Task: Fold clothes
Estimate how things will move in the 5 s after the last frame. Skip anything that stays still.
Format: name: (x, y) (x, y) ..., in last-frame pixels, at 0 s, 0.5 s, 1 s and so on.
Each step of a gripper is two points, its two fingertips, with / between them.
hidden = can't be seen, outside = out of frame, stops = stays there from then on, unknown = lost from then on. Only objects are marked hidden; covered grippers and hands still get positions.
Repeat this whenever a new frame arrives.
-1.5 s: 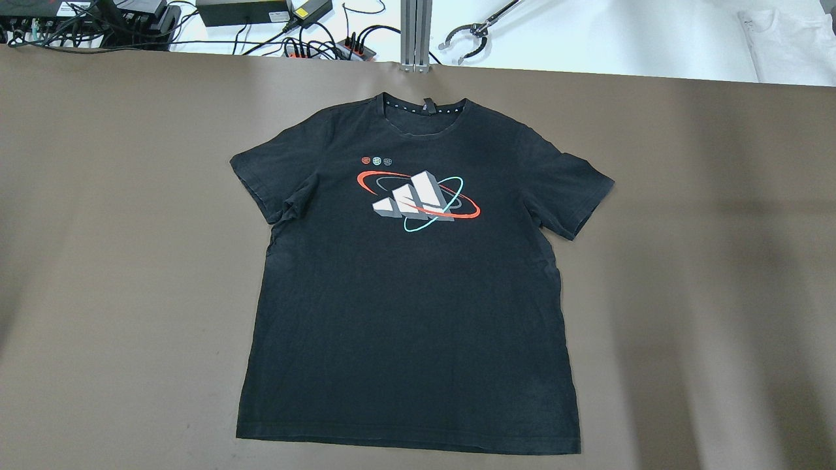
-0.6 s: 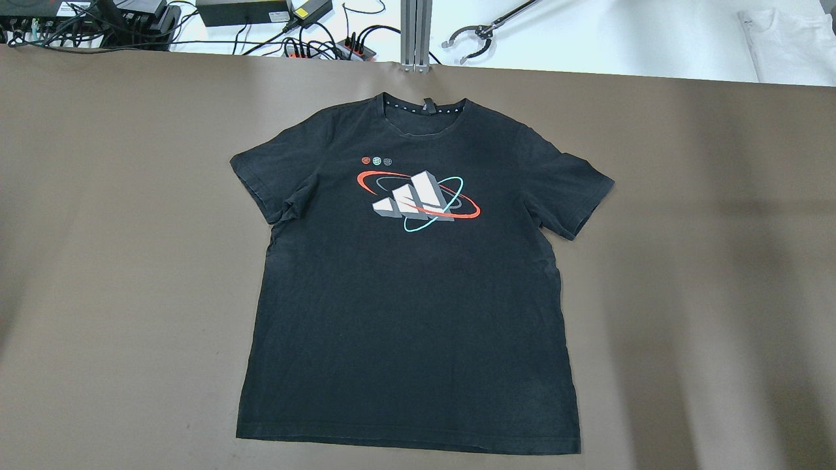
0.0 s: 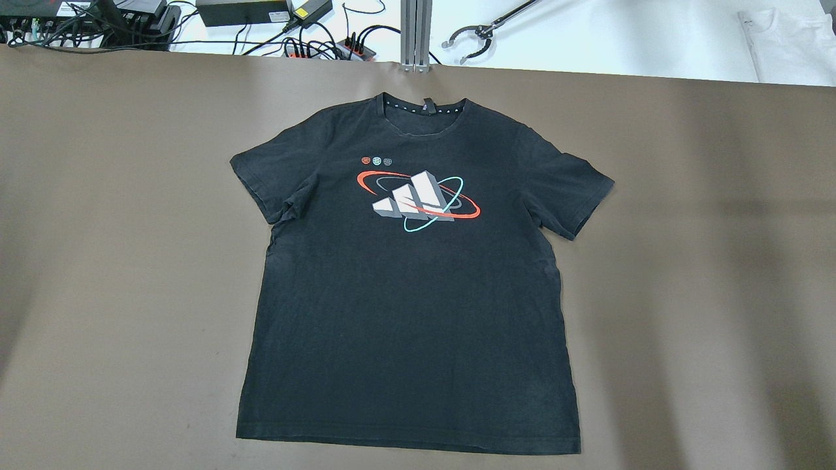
robot's left gripper: outside outside outside outside (53, 105)/(98, 127) (170, 125)/(209, 139) (209, 146)/(247, 158) (225, 162)/(255, 171) (230, 162)/(249, 168) (231, 162)/(246, 166) (238, 162)/(239, 162)
robot's right gripper: outside outside outside outside (763, 173)/(813, 158) (691, 178)/(738, 166) (680, 183)/(725, 172) stops

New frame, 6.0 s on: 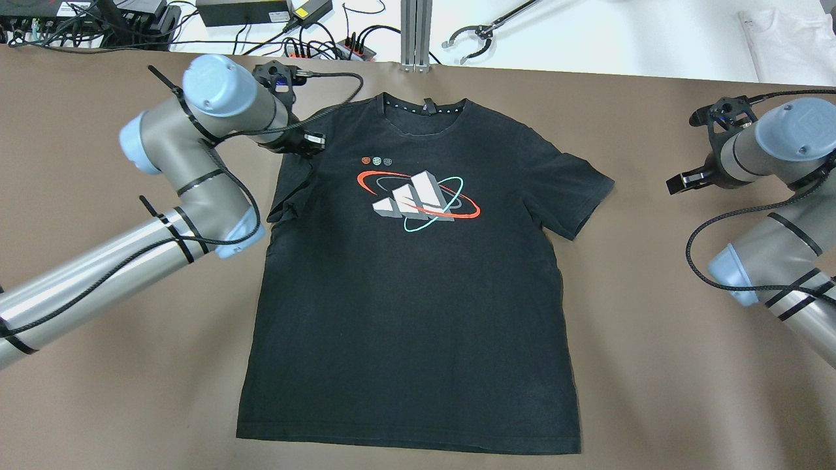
robot's left gripper: (323, 159)/(324, 159) (343, 171)/(344, 171) (341, 175)/(342, 175) (345, 168)/(345, 168) (344, 156)/(365, 156) (338, 153)/(380, 152) stops
robot's right gripper: (676, 188)/(721, 176) (676, 189)/(721, 176) (676, 189)/(721, 177) (675, 190)/(720, 178) (674, 190)/(719, 178) (642, 174)/(685, 169) (596, 172)/(635, 174) (590, 181)/(627, 184) (594, 183)/(624, 185) (602, 183)/(614, 183) (601, 176)/(601, 176)

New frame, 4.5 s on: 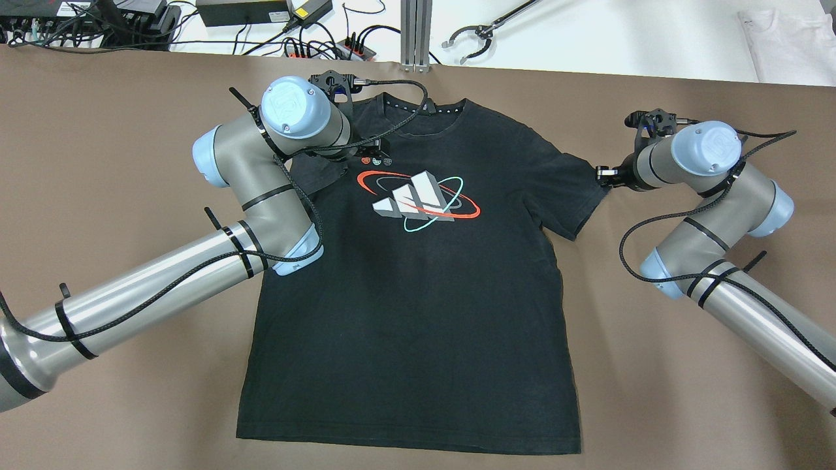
robot's left gripper: (337, 154)/(380, 154) (337, 154)/(380, 155) (335, 155)/(377, 156) (332, 154)/(374, 156) (331, 153)/(372, 155) (327, 155)/(369, 157) (326, 156)/(368, 158) (325, 158)/(366, 160) (326, 157)/(368, 159) (300, 193)/(343, 190) (268, 278)/(312, 273)
robot's right gripper: (602, 183)/(614, 183) (600, 176)/(600, 176) (580, 168)/(580, 168) (571, 179)/(571, 179) (535, 170)/(535, 170) (519, 153)/(519, 153) (508, 153)/(508, 153) (497, 168)/(501, 169) (476, 160)/(513, 166) (499, 206)/(542, 211) (513, 280)/(559, 287)

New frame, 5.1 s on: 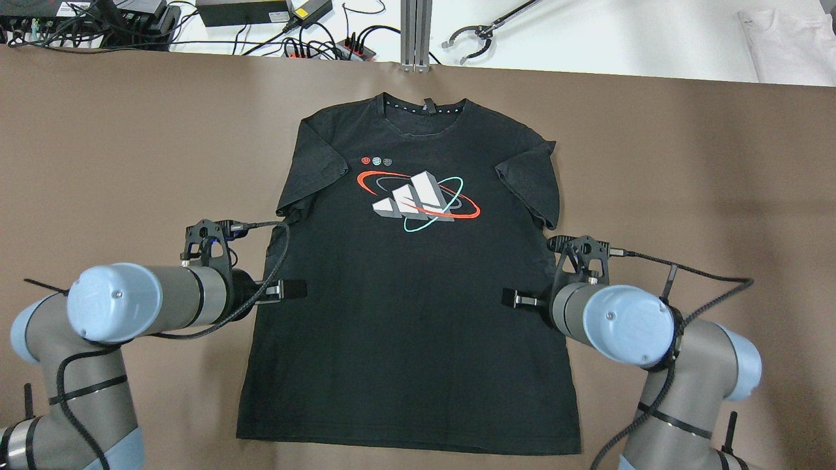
robot's left gripper: (261, 297)/(305, 291) (225, 393)/(272, 390) (221, 429)/(263, 431) (236, 431)/(254, 432) (238, 431)/(251, 432) (245, 432)/(247, 432) stops
robot's right gripper: (514, 298)/(561, 305) (538, 370)/(587, 378) (543, 395)/(592, 402) (543, 396)/(593, 403) (543, 396)/(593, 403) (543, 397)/(593, 404) (543, 420)/(588, 427) (559, 430)/(597, 435) (565, 435)/(589, 438) (564, 441)/(586, 443) (572, 450)/(573, 450)

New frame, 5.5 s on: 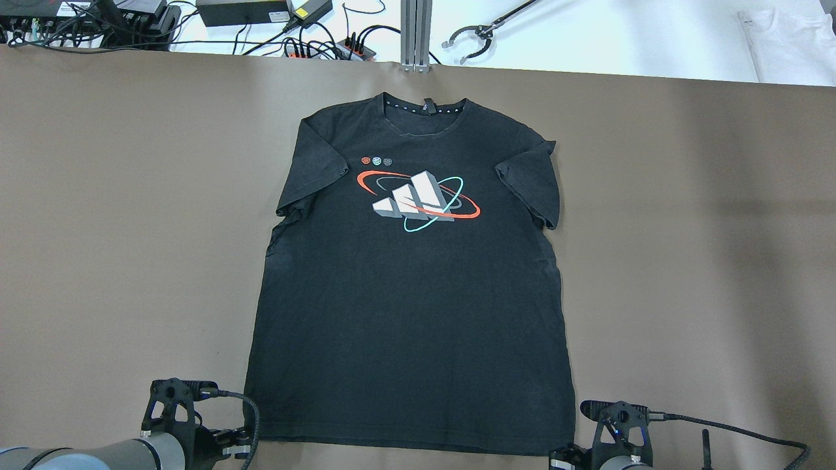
black printed T-shirt: (413, 277) (414, 269) (416, 253) (413, 267) (401, 322) (392, 360) (392, 349) (391, 315) (391, 302) (393, 296) (395, 295)
robot's left gripper: (252, 429)/(253, 429) (241, 387)/(243, 387) (268, 300)/(270, 300) (265, 283)/(267, 283) (205, 450)/(207, 451) outside (222, 378)/(224, 378) (201, 290)/(202, 290) (218, 233)/(220, 233) (250, 200)/(251, 200) (274, 192)/(275, 192)
robot's right gripper: (568, 448)/(569, 448) (560, 408)/(561, 408) (565, 341)/(566, 341) (567, 337)/(568, 337) outside outside (595, 467)/(597, 466) (614, 380)/(615, 380) (592, 315)/(593, 315) (577, 269)/(578, 269) (559, 255)/(560, 255)

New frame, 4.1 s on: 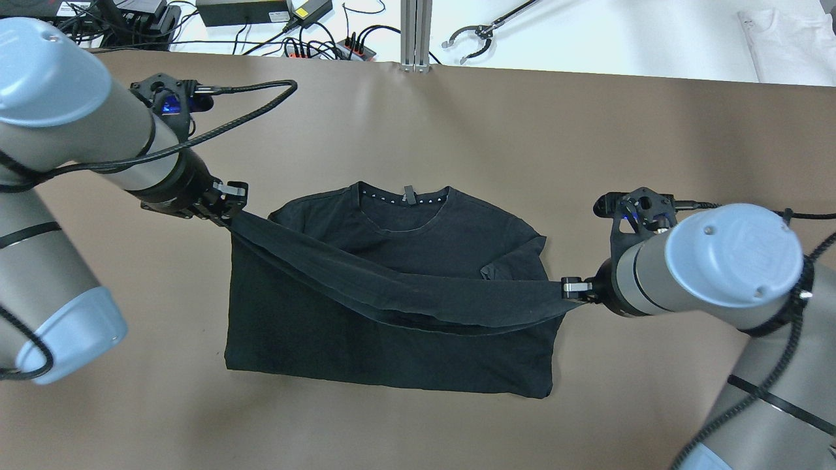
black printed T-shirt: (391, 299) (395, 295) (395, 294) (395, 294) (394, 291) (391, 275) (388, 266) stops
robot's left gripper: (228, 219)/(229, 219) (259, 193)/(260, 193) (278, 197)/(279, 197) (276, 207)/(277, 207) (271, 190)/(272, 190) (259, 178)/(261, 178) (254, 175)/(267, 177) (220, 191)/(264, 199) (194, 270)/(240, 281) (215, 316)/(252, 326) (225, 321)/(252, 328)
robot's right gripper: (587, 299)/(588, 299) (572, 262)/(573, 262) (557, 254)/(558, 254) (558, 252)/(559, 252) (566, 239)/(567, 239) (569, 234)/(570, 234) (559, 227)/(563, 227) (540, 219)/(582, 219) (539, 225)/(585, 226) stops

